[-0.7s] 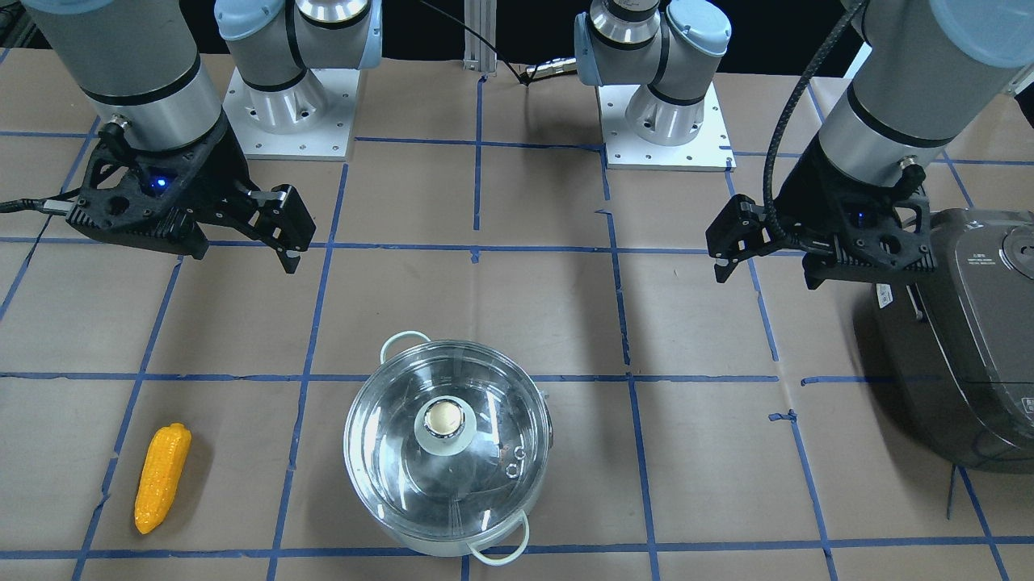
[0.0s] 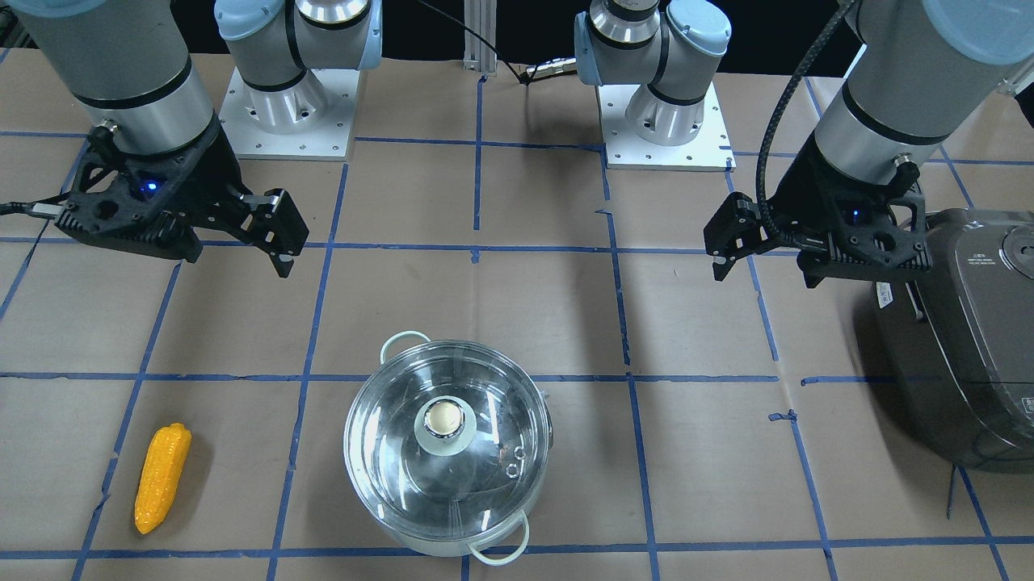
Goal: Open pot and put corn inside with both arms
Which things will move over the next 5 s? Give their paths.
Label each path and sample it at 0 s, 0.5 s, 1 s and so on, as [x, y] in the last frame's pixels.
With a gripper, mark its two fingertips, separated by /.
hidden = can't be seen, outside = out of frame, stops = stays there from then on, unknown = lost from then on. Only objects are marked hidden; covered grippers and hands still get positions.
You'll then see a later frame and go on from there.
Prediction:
yellow corn cob: [162, 478] [162, 478] [162, 478] [162, 478] [162, 478] [166, 478] [168, 478] [151, 481] [274, 478] [400, 476] [461, 473]
glass pot lid: [446, 437] [446, 437] [446, 437] [446, 437] [446, 437] [446, 437] [446, 437] [444, 434] [562, 445] [683, 457] [745, 469]
robot's left gripper: [801, 283]/[718, 277] [764, 301]/[682, 296] [588, 414]/[504, 404] [507, 422]/[426, 412] [482, 418]/[403, 410] [479, 425]/[405, 418] [465, 427]/[414, 422] [466, 412]/[423, 408] [599, 394]/[553, 390] [747, 444]/[708, 442] [772, 461]/[739, 459]
robot's right gripper: [286, 272]/[202, 258] [225, 312]/[141, 295] [188, 422]/[113, 406] [188, 459]/[123, 452] [199, 466]/[139, 461] [200, 467]/[149, 463] [192, 466]/[160, 464] [175, 468]/[145, 466] [219, 450]/[182, 451] [434, 436]/[398, 441] [476, 448]/[444, 454]

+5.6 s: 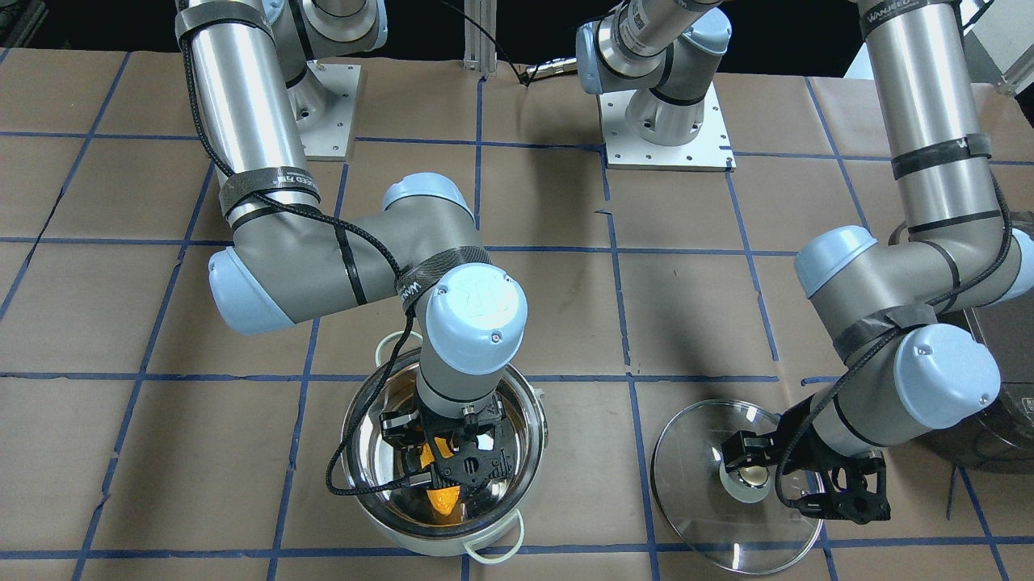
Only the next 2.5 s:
yellow corn cob: [439, 468] [424, 467] [410, 467] [397, 466] stops
robot's left gripper: [776, 465]/[729, 464] [784, 374]/[712, 371] [741, 310]/[661, 299] [756, 328]/[672, 312] [755, 327]/[671, 311] [763, 334]/[678, 318]
robot's right gripper: [452, 440]/[422, 446] [462, 429]/[390, 440] [384, 371]/[296, 375] [311, 276]/[227, 271] [298, 258]/[215, 252] [298, 257]/[215, 252]

